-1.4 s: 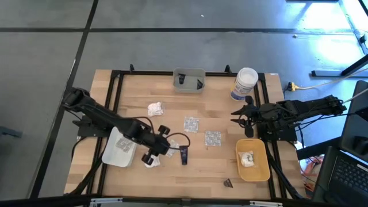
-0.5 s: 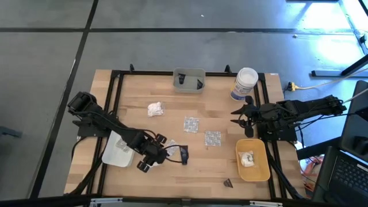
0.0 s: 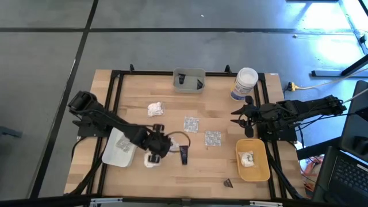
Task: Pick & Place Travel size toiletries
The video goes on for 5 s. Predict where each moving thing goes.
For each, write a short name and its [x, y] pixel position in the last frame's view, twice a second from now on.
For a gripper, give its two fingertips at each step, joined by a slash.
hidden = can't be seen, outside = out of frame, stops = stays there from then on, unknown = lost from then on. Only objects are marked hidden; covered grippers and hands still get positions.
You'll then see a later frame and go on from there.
robot's left gripper: [165, 139]/[164, 146] [165, 119]/[167, 124] [164, 112]/[167, 116] [167, 113]/[170, 117] [166, 113]/[169, 116] [165, 114]/[166, 117] [162, 111]/[164, 114] [161, 111]/[161, 112] [161, 114]/[161, 114] [171, 123]/[171, 123] [171, 117]/[171, 119]

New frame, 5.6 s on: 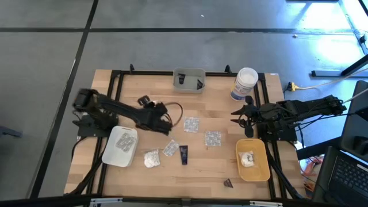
robot's left gripper: [154, 103]/[156, 106] [152, 101]/[156, 105] [144, 97]/[149, 102] [138, 97]/[145, 101] [139, 104]/[147, 107] [144, 107]/[151, 110] [145, 104]/[152, 106] [146, 106]/[152, 108] [147, 106]/[150, 107] [149, 108]/[149, 108] [154, 109]/[154, 109]

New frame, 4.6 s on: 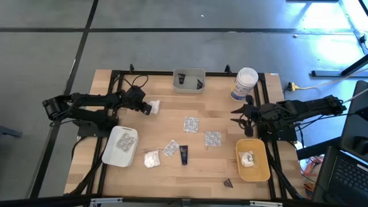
clear bag of white cotton: [152, 107] [156, 109] [161, 112] [165, 113] [170, 113] [174, 114] [180, 118] [189, 120] [188, 122] [188, 125] [195, 127]
robot's left gripper: [150, 108]/[150, 108] [155, 109]/[155, 109] [159, 110]/[159, 110] [162, 113]/[162, 113] [167, 113]/[167, 113] [170, 115]/[170, 115] [176, 119]/[176, 119] [183, 121]/[183, 121] [182, 120]/[182, 120] [182, 120]/[182, 120] [181, 117]/[178, 122]
robot's right gripper: [231, 119]/[231, 113] [228, 114]/[229, 108] [212, 123]/[213, 118] [201, 130]/[203, 122] [196, 131]/[197, 123] [193, 125]/[194, 117] [193, 123]/[193, 114] [193, 123]/[193, 115] [193, 125]/[193, 121] [193, 124]/[193, 123] [198, 129]/[198, 129]

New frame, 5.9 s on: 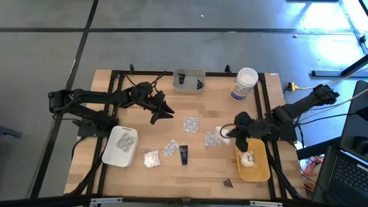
clear bag of white cotton: [224, 133] [238, 151] [249, 155] [251, 156] [251, 155] [251, 155] hidden hidden [253, 155] stops
robot's left gripper: [174, 113]/[174, 117] [174, 113]/[174, 117] [174, 113]/[174, 117] [174, 113]/[174, 117] [174, 113]/[174, 117] [174, 113]/[174, 117] [174, 113]/[174, 117] [172, 116]/[172, 119] [168, 125]/[166, 129] [169, 127]/[167, 132] [174, 120]/[173, 126]
robot's right gripper: [227, 135]/[227, 135] [243, 154]/[243, 154] [255, 155]/[255, 155] [256, 153]/[256, 153] [256, 154]/[256, 152] [254, 161]/[254, 155] [238, 166]/[238, 158] [224, 150]/[225, 144] [215, 141]/[216, 135] [212, 142]/[213, 134] [207, 139]/[208, 132]

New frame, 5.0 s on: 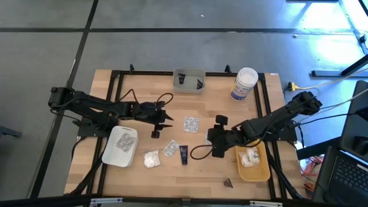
robot's right gripper: [207, 139]/[208, 132] [207, 140]/[208, 133] [206, 147]/[206, 140] [206, 151]/[206, 147] [209, 147]/[209, 145] [209, 149]/[209, 143] [207, 148]/[207, 142] stops

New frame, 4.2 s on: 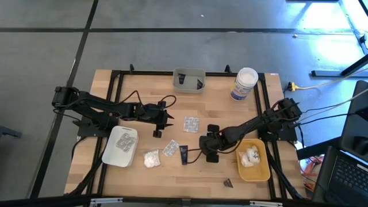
silver pill blister pack: hidden hidden hidden hidden hidden hidden hidden [200, 160] [198, 161] [196, 159] [193, 155]
robot's left gripper: [174, 119]/[174, 124] [174, 119]/[174, 124] [174, 119]/[174, 124] [174, 119]/[174, 124] [174, 119]/[174, 124] [174, 119]/[174, 124] [175, 119]/[174, 125] [181, 127]/[179, 132] [186, 136]/[183, 142] [194, 144]/[191, 149] [192, 147]/[189, 152]
robot's right gripper: [206, 148]/[206, 141] [205, 147]/[205, 141] [205, 149]/[206, 141] [204, 145]/[205, 141] [206, 145]/[206, 144] [207, 151]/[207, 151] [205, 160]/[205, 160] [199, 170]/[199, 170] [197, 168]/[197, 168] [197, 168]/[197, 168] [195, 164]/[195, 164]

